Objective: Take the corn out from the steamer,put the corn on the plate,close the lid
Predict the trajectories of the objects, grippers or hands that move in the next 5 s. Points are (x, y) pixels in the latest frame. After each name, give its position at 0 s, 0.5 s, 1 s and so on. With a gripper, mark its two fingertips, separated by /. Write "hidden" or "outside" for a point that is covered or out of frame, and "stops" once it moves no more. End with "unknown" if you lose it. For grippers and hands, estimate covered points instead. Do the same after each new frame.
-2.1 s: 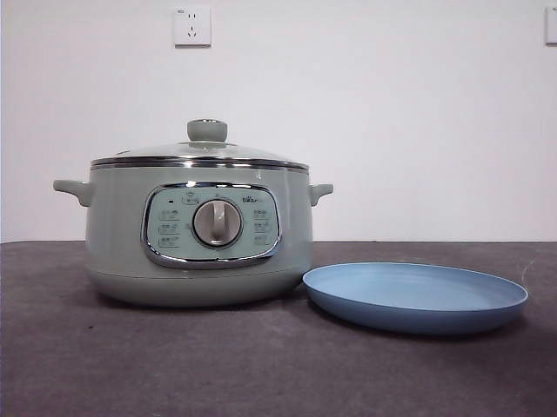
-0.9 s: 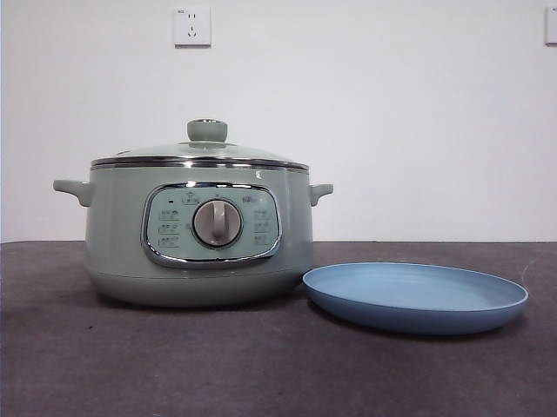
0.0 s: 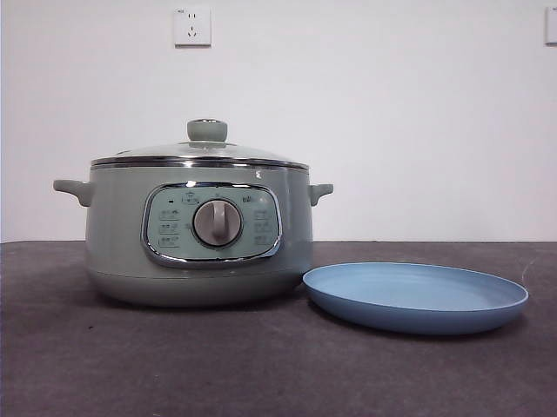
glass lid with knob: (200, 151) (200, 151) (200, 151) (200, 151) (200, 151) (200, 151) (200, 151) (200, 151) (192, 116) (143, 34) hidden
left gripper: outside outside outside outside (181, 110)/(233, 91) (185, 136)/(240, 128) (198, 141)/(232, 138) (200, 142)/(230, 139) (190, 96)/(222, 93) outside outside
right gripper: outside (521, 1)/(526, 4) (529, 15)/(533, 17) (529, 15)/(533, 17) (529, 15)/(533, 17) (529, 15)/(533, 17) (530, 15)/(534, 18) (530, 16)/(534, 18) (531, 17)/(535, 20) (507, 4)/(517, 18) (401, 0)/(434, 39)

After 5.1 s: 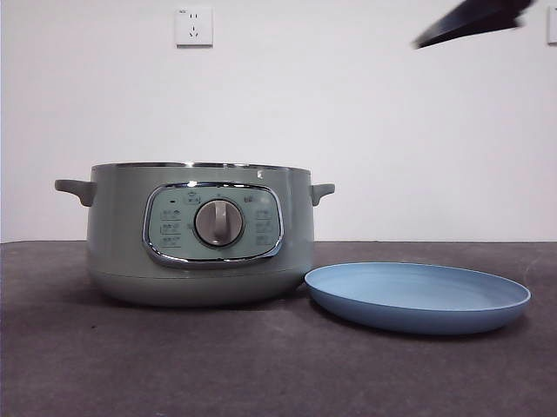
yellow corn cob: hidden hidden hidden hidden hidden hidden (383, 93) (425, 227) (419, 283) stops
right gripper: (374, 0)/(413, 45) (221, 33)/(286, 85) (170, 145)/(244, 170) (163, 217)/(229, 230) (170, 225)/(219, 235) (233, 133)/(273, 134) (343, 99)/(386, 91) (381, 229)/(426, 223) (377, 284)/(421, 280) (391, 133)/(461, 154) outside

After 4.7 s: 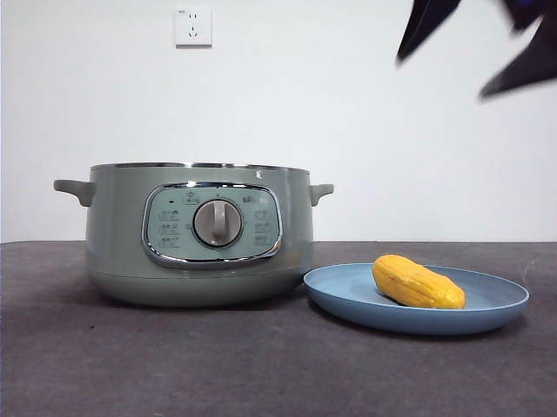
glass lid with knob: hidden (159, 29) (197, 110) (198, 133) (198, 149) stops
left gripper: outside outside (193, 90)/(226, 84) (197, 118)/(228, 114) (198, 139)/(229, 136) (198, 140)/(228, 138) (198, 141)/(229, 139) (186, 141)/(235, 139) (161, 79)/(213, 70) (97, 8)/(144, 0) outside

